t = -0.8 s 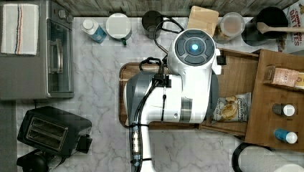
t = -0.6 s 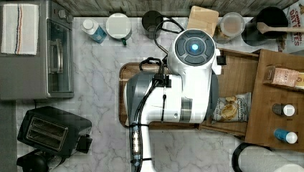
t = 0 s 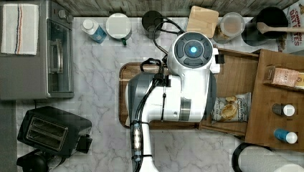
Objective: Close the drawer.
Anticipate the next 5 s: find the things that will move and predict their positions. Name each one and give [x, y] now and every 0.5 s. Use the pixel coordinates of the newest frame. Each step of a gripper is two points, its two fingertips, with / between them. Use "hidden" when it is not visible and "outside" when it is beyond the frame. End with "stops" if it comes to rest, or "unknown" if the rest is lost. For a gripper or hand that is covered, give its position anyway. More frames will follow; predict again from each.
wooden drawer: [230, 91] [230, 91] [230, 91] [230, 91] [230, 91] [230, 91] [230, 91] [234, 92] [241, 93] hidden hidden
small bag of potato chips: [231, 108] [231, 108] [231, 108] [231, 108] [231, 108] [231, 108] [231, 108] [234, 109] [241, 110] hidden hidden
gripper: [180, 74]/[177, 71] [183, 74]/[179, 72] [183, 73]/[179, 72] [185, 75]/[181, 74] [184, 74]/[180, 73] [184, 74]/[181, 73] [185, 82]/[181, 81] [193, 84]/[189, 84] [200, 85]/[196, 85] [217, 84]/[214, 84] [239, 88]/[235, 88]

